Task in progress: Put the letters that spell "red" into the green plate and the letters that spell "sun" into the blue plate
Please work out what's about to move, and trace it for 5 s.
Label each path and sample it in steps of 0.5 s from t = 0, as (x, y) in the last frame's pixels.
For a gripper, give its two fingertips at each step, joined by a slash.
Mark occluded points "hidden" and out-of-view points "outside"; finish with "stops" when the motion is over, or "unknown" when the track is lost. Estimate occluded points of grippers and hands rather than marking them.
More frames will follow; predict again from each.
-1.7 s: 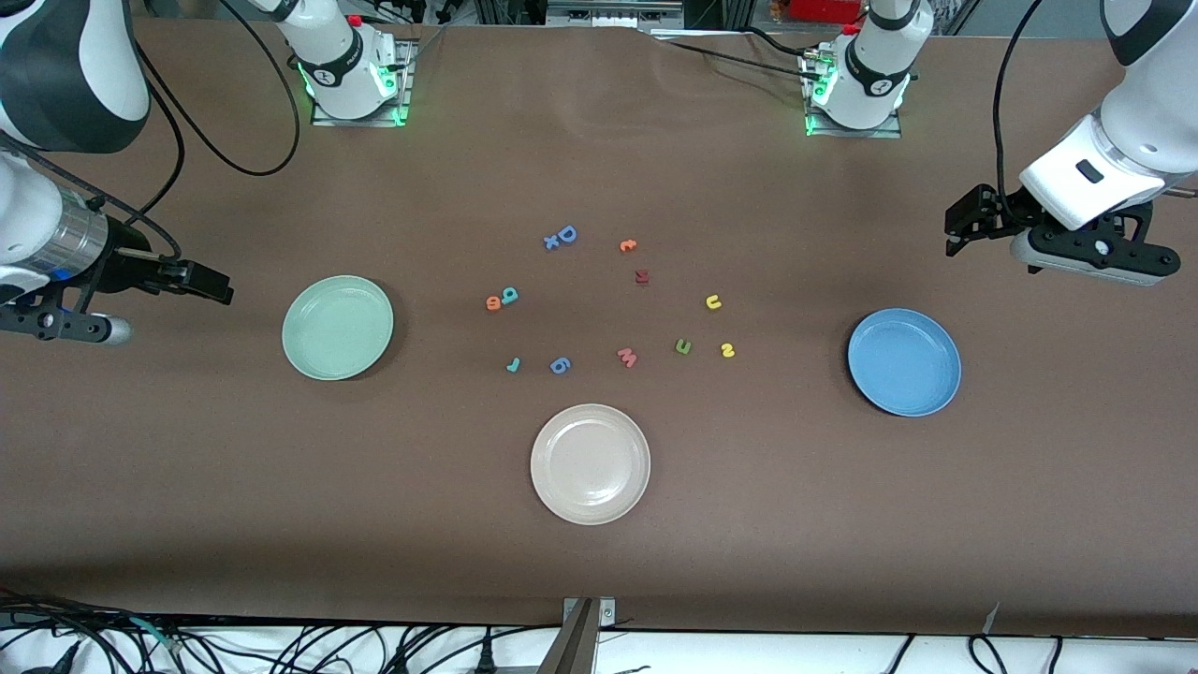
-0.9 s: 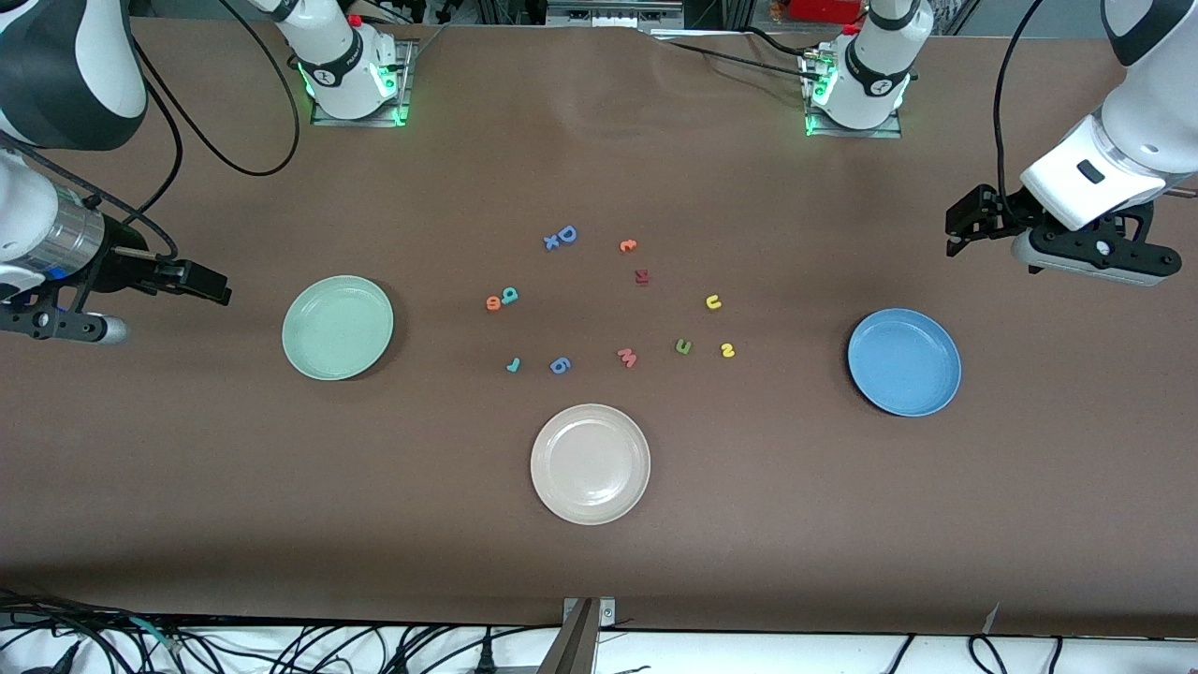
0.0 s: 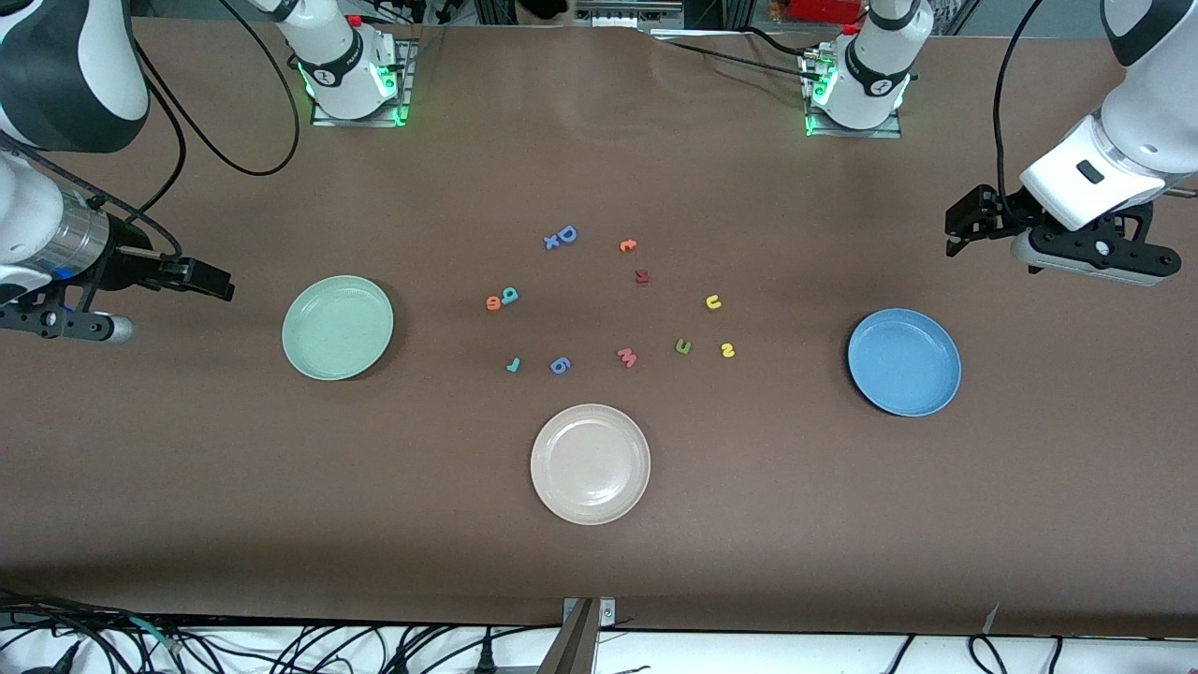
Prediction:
robot's right gripper: (166, 285)/(230, 294) (167, 285)/(231, 294) (167, 285)/(231, 294) (167, 285)/(231, 294) (169, 285)/(232, 294) (171, 284)/(234, 294) (171, 284)/(235, 294) (171, 284)/(234, 294) (171, 285)/(234, 294) (178, 285)/(241, 295) (265, 285)/(323, 304)

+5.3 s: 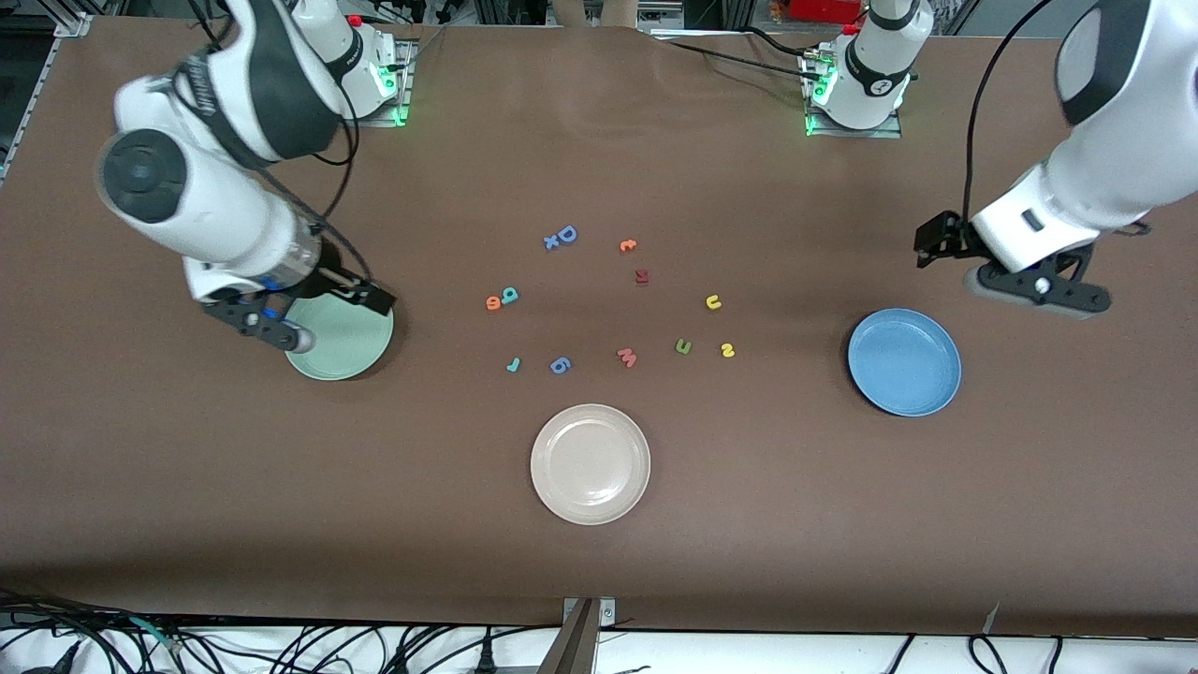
robot's left gripper: (922, 261)/(991, 277) (838, 322)/(899, 336) (738, 355)/(791, 366) (719, 357)/(769, 364) (711, 362)/(758, 362) (696, 355)/(742, 352) (706, 359)/(746, 356) (718, 360)/(732, 359) (723, 360)/(731, 359) (722, 360)/(731, 359) (706, 348)/(726, 347)
robot's right gripper: (330, 282)/(384, 307) (435, 271)/(477, 300) (467, 282)/(503, 309) (474, 281)/(508, 308) (474, 285)/(506, 310) (481, 288)/(511, 310) (480, 293)/(505, 311) (482, 295)/(505, 311) (491, 300)/(502, 308) (473, 294)/(485, 302) (378, 298)/(392, 305)

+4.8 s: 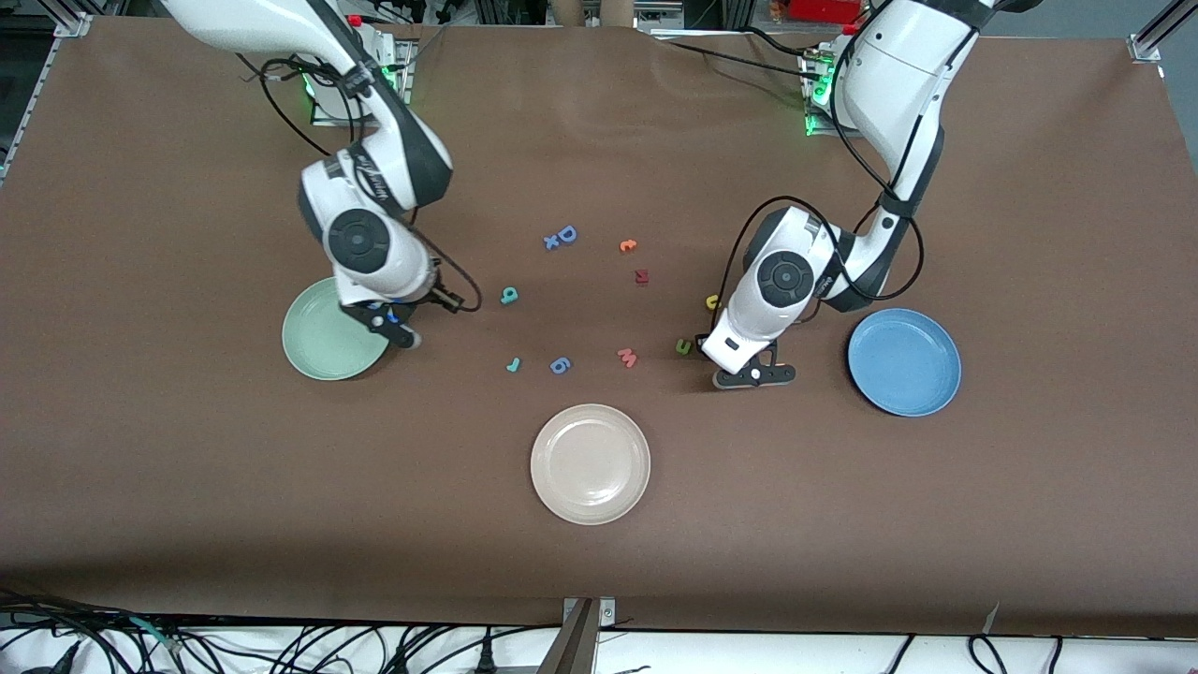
robot's left gripper: (715, 355)/(729, 354) (707, 346)/(726, 345) (711, 344)/(726, 343) (716, 340)/(727, 340) (778, 354)/(790, 355) (871, 372)/(882, 374) (873, 367)/(891, 372) (830, 364)/(877, 380) (730, 344)/(779, 355) (659, 332)/(705, 337) (663, 338)/(704, 343)
robot's right gripper: (431, 291)/(445, 299) (300, 308)/(316, 312) (301, 315)/(316, 317) (290, 318)/(328, 325) (332, 325)/(380, 341) (437, 323)/(478, 348) (491, 332)/(528, 357) (497, 347)/(528, 369) (500, 352)/(524, 368) (509, 361)/(518, 366) (505, 359)/(513, 365)

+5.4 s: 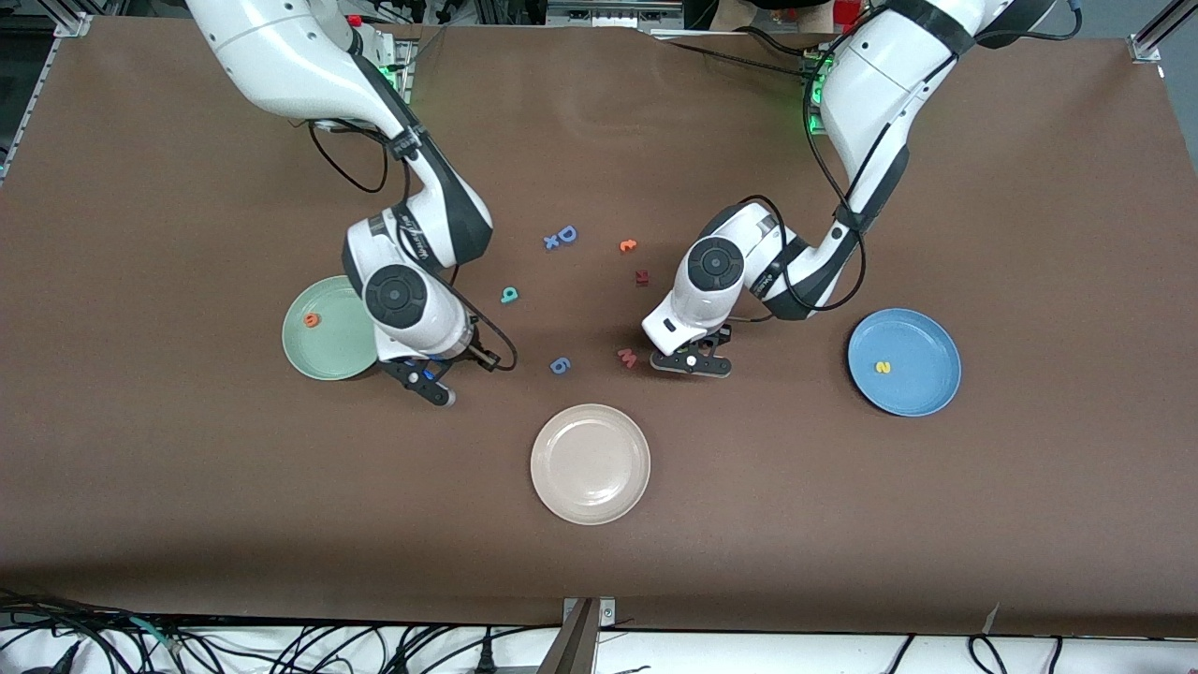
robot's left gripper: (672, 342)/(693, 344) (681, 348)/(694, 349) (763, 367)/(777, 369) (854, 368)/(869, 371) (891, 342)/(904, 345) (891, 324)/(925, 334) (834, 299)/(883, 312) (737, 284)/(785, 290) (688, 272)/(735, 277) (689, 290)/(735, 300) (690, 301)/(734, 310)
robot's right gripper: (472, 349)/(480, 355) (359, 336)/(369, 340) (332, 317)/(342, 319) (321, 312)/(352, 319) (368, 291)/(413, 309) (457, 269)/(497, 294) (499, 271)/(535, 296) (486, 280)/(521, 304) (490, 285)/(521, 306) (498, 290)/(517, 304) (503, 294)/(513, 301)

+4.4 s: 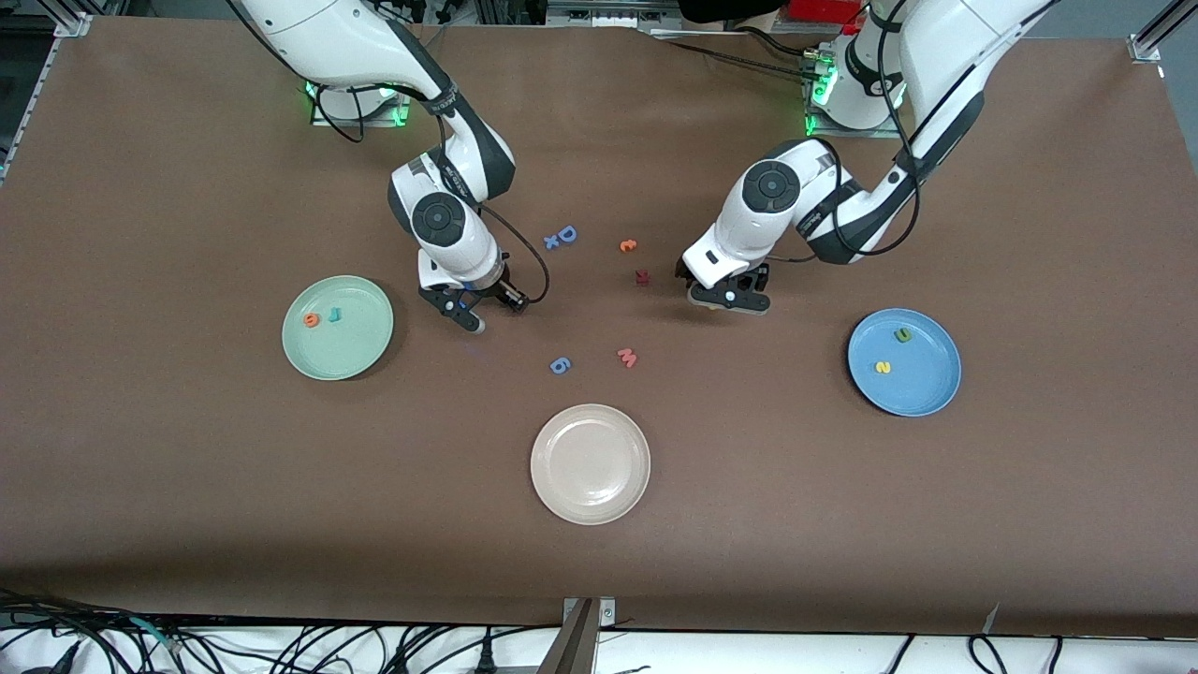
robot's left gripper: (689, 283)/(736, 291) (691, 301)/(735, 311) (690, 299)/(733, 307) (699, 300)/(725, 304) (707, 299)/(722, 301) (742, 303)/(758, 305) (829, 320)/(844, 326) (897, 336)/(911, 345) (902, 352)/(915, 363) (894, 348)/(927, 377) (887, 333)/(932, 370)
robot's right gripper: (496, 289)/(519, 305) (503, 294)/(513, 301) (484, 287)/(495, 294) (382, 293)/(395, 298) (346, 299)/(359, 302) (341, 302)/(369, 309) (275, 289)/(327, 302) (200, 277)/(262, 292) (195, 288)/(258, 302) (165, 297)/(230, 310) (156, 286)/(223, 297)

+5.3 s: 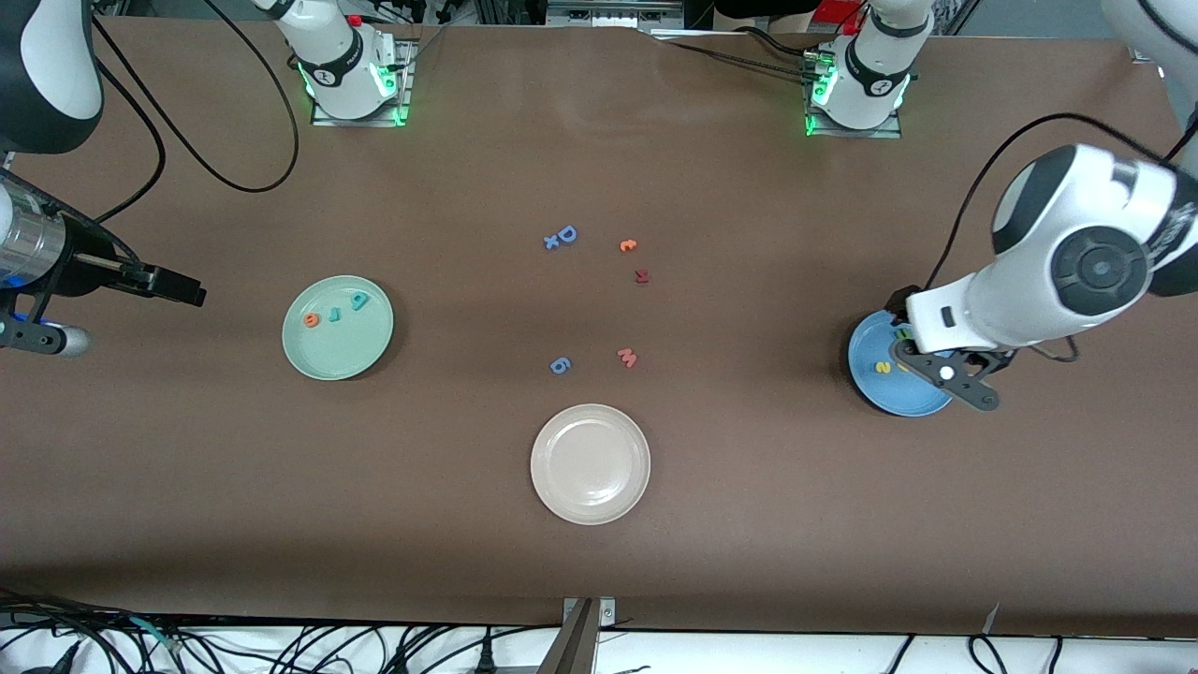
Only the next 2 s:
robot's left gripper: (899, 320)/(955, 354) (943, 291)/(1014, 317) (927, 290)/(1002, 295) (952, 287)/(1027, 290) (948, 249)/(1022, 255)
robot's right gripper: (136, 285)/(202, 299) (143, 318)/(208, 331) stops

